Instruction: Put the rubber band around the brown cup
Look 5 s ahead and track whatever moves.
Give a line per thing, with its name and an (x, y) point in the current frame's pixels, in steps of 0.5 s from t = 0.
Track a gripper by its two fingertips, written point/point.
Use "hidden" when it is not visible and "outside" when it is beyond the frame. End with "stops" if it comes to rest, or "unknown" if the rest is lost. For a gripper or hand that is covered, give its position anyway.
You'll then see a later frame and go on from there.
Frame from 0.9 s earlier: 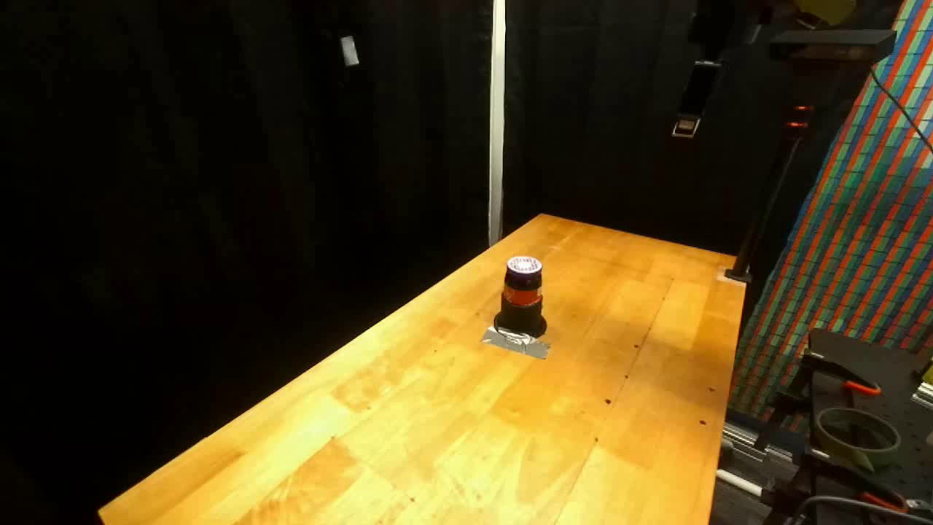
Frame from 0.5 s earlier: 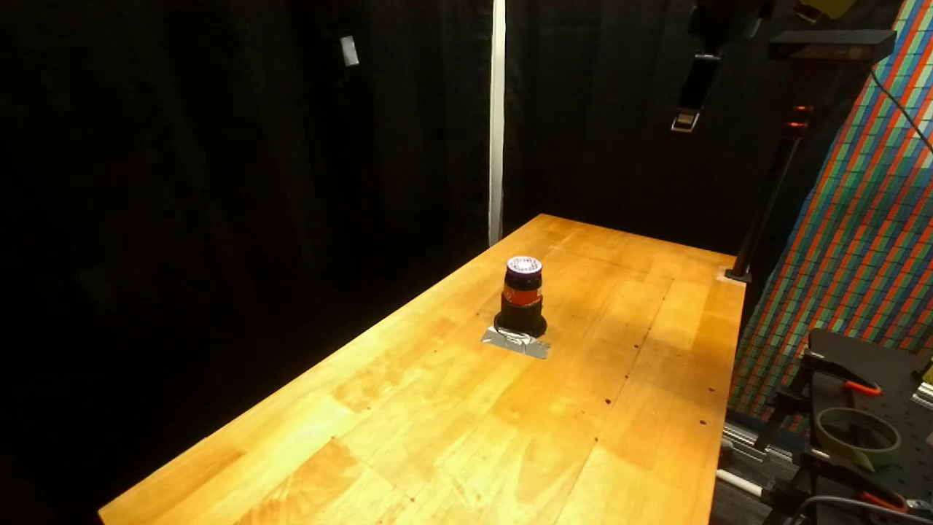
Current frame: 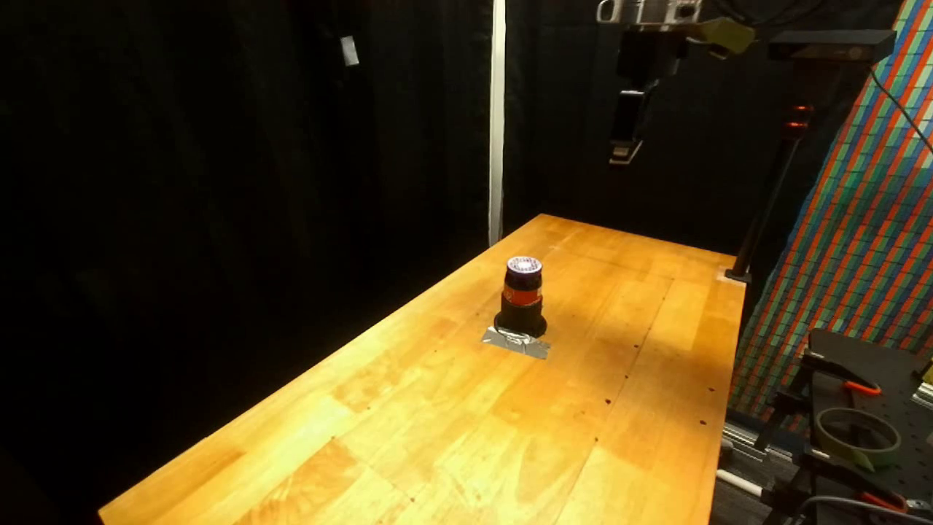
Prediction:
thin rubber band: (624, 153) (539, 210) (516, 244) (514, 266) (521, 269) (528, 272) (532, 280) (532, 281) (532, 280) (532, 279) (523, 279)
gripper: (629, 153)/(618, 170) (549, 206)/(530, 221) (527, 243)/(505, 256) (525, 263)/(503, 276) (530, 267)/(508, 281) (546, 268)/(525, 283) (556, 281)/(537, 296) (556, 286)/(548, 292) (554, 286)/(554, 286) (557, 282)/(556, 283) (546, 262)/(546, 263)

